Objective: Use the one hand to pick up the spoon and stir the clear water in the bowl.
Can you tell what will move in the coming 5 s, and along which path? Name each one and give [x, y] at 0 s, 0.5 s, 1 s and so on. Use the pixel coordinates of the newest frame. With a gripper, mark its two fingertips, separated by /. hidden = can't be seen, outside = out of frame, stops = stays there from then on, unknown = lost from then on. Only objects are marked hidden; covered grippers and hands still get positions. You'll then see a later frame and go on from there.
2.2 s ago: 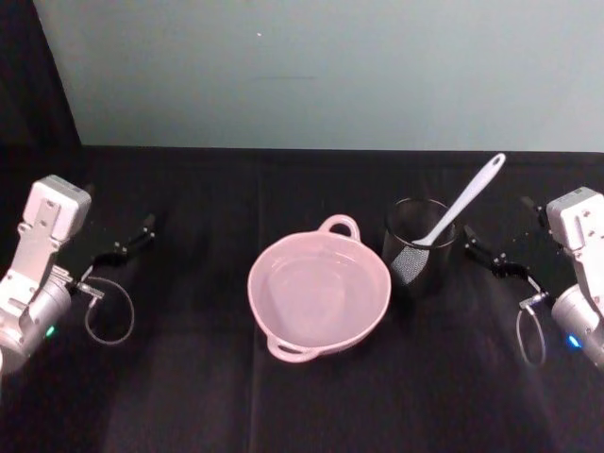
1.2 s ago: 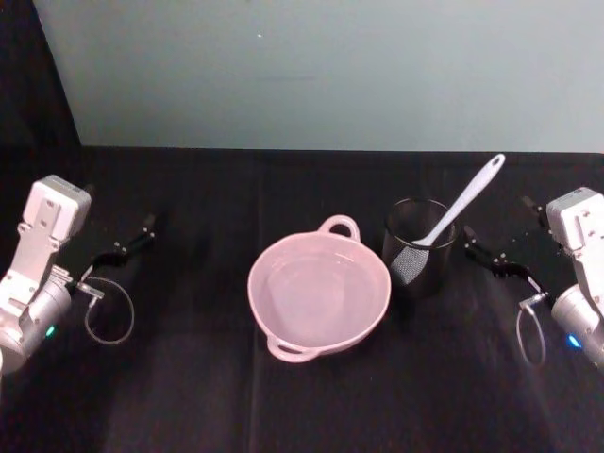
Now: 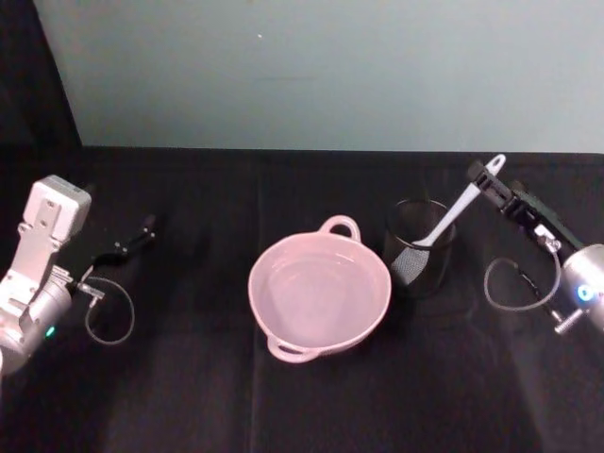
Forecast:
white spoon: [447, 219] [447, 219] [448, 211] [450, 201] [450, 187] [445, 155] [444, 149] [432, 150] [369, 162] [298, 210] [295, 235]
robot's right gripper: [470, 168]/[506, 184] [465, 154]/[492, 173] [474, 156]/[489, 166] [482, 157]/[486, 160] [481, 108]/[487, 109] [456, 74]/[463, 72] [454, 77]/[460, 75] [455, 76]/[461, 74] [362, 86]/[369, 83] [284, 155]/[290, 151] [273, 182]/[279, 178]

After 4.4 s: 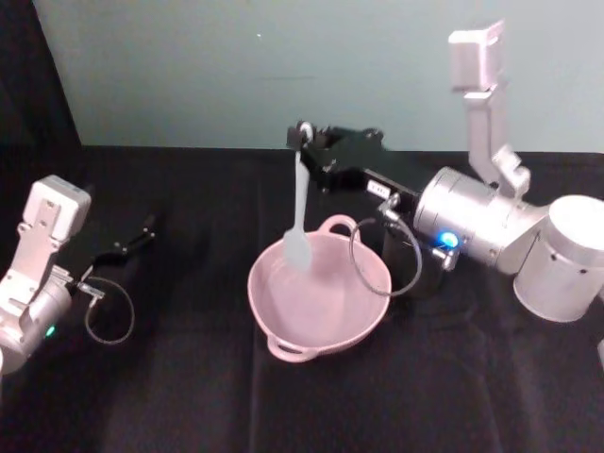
white spoon: [300, 200] [292, 238] [300, 226] [292, 235] [284, 245] [300, 234] [343, 220] [347, 220] [322, 228] [296, 235] [351, 219]
robot's right gripper: [290, 138]/[296, 133] [273, 183]/[279, 178] [310, 158]/[316, 155] [342, 167]/[348, 164] [273, 197]/[279, 192] [278, 180]/[284, 175] [356, 154]/[362, 151] [333, 177]/[339, 173] [259, 192]/[266, 187] [285, 174]/[291, 170] [348, 158]/[355, 155]

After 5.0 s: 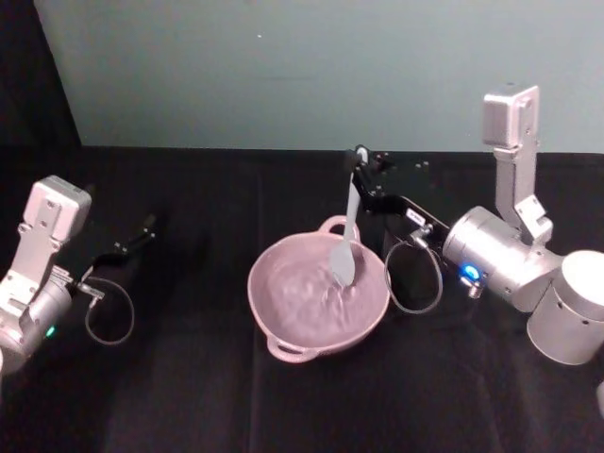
white spoon: [351, 219] [338, 244] [280, 256] [308, 231] [338, 226] [325, 235] [284, 245] [312, 219] [353, 228] [303, 256] [320, 240]
robot's right gripper: [348, 158]/[355, 155] [325, 187]/[331, 183] [261, 201]/[267, 196] [287, 169]/[293, 165] [339, 159]/[345, 156] [312, 188]/[319, 183] [269, 183]/[275, 179] [311, 157]/[317, 153] [345, 167]/[351, 163] [290, 195]/[296, 190] [265, 180]/[271, 176]

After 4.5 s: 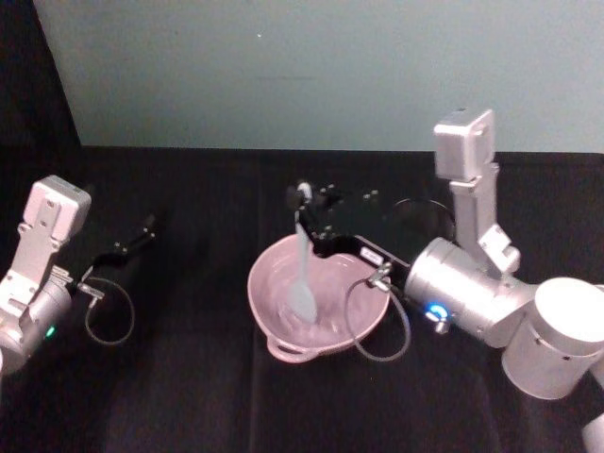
white spoon: [303, 256] [320, 240] [337, 224] [332, 232] [303, 248] [291, 240] [324, 221] [325, 222] [276, 252] [309, 213] [342, 173]
robot's right gripper: [290, 195]/[296, 190] [265, 180]/[271, 176] [322, 155]/[328, 151] [334, 168]/[340, 164] [276, 193]/[282, 188] [260, 178]/[266, 174] [309, 152]/[315, 148] [335, 157]/[341, 154] [254, 194]/[260, 189] [261, 167]/[268, 162] [318, 102]/[326, 96]

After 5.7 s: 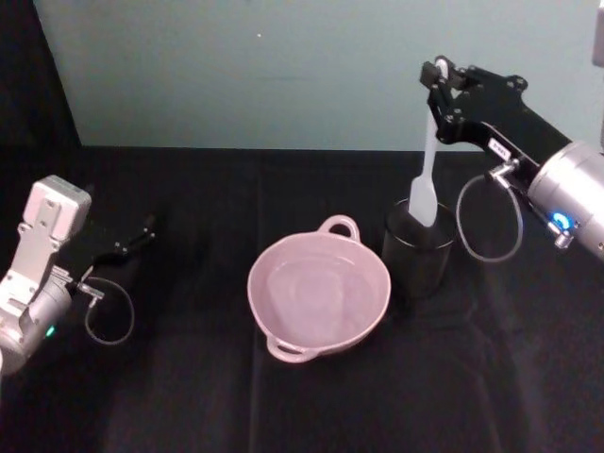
white spoon: [430, 146] [435, 172] [434, 205] [436, 210] [440, 214] [445, 218] stops
robot's right gripper: [429, 75]/[437, 71] [440, 108]/[447, 106] [454, 138]/[460, 138] [465, 144]/[470, 145] [463, 148]/[480, 153] [470, 156]/[505, 166] [490, 185]/[535, 192] [488, 253]/[544, 242] [478, 223]/[534, 206] [465, 232]/[518, 218] [466, 233]/[519, 219]

